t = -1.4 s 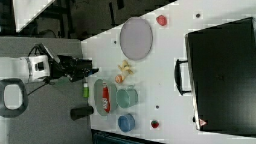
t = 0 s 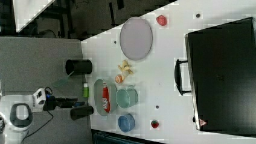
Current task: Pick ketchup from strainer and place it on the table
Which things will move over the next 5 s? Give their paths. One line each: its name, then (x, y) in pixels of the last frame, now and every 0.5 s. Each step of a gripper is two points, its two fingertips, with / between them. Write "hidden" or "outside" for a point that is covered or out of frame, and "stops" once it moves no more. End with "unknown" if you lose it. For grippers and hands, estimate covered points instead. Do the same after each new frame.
red ketchup bottle: (106, 98) (106, 98) (106, 98) (106, 98) (105, 97) (95, 96) (87, 92) (95, 81) (118, 80) (142, 79) (157, 78)
robot gripper: (85, 103)/(78, 99) (93, 103)/(87, 100) (101, 103)/(95, 101) (109, 103)/(104, 101) (109, 102)/(104, 101) (99, 102)/(94, 100) (92, 98)/(87, 96) (101, 88)/(95, 86) (124, 87)/(118, 84) (147, 86)/(141, 83) (153, 85)/(147, 80)

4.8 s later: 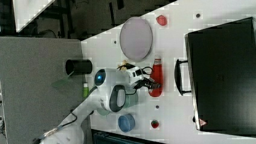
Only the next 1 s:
robot gripper: (161, 86)/(155, 82) (142, 83)/(134, 77) (124, 79)/(113, 71)

